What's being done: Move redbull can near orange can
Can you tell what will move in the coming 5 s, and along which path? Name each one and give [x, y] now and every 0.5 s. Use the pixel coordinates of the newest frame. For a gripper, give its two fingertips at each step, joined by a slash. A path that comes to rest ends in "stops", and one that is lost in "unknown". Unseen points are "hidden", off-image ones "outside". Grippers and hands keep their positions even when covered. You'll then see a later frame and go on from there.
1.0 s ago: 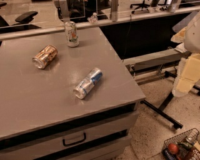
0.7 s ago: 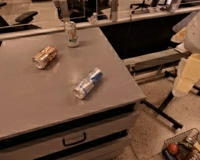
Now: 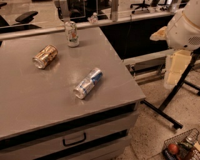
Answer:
robot gripper: [151, 38]/[168, 88] [136, 41]/[159, 85] [125, 47]/[147, 82] [123, 45]/[146, 81] [115, 40]/[143, 79] [106, 41]/[134, 75] [94, 45]/[122, 75] [85, 50]/[114, 78] [79, 54]/[111, 82] [82, 67]/[102, 85] [84, 74]/[95, 83]

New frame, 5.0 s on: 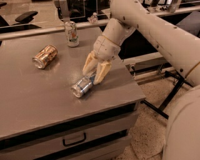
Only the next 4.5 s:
blue and silver Red Bull can: [86, 82] [87, 74] [88, 63] [86, 56] [78, 55] [67, 55] [60, 58] [57, 61] stops
orange can: [45, 57] [45, 57] [45, 57] [45, 57] [45, 57] [45, 57] [41, 56] [34, 54] [27, 52] [27, 52]
robot gripper: [84, 74]/[95, 83] [87, 65]/[95, 76] [89, 56]/[94, 65] [87, 50]/[90, 59] [80, 49]/[83, 58] [69, 49]/[72, 57] [62, 52]/[65, 60] [59, 54]/[62, 63] [58, 53]/[62, 66] [70, 41]/[74, 64]

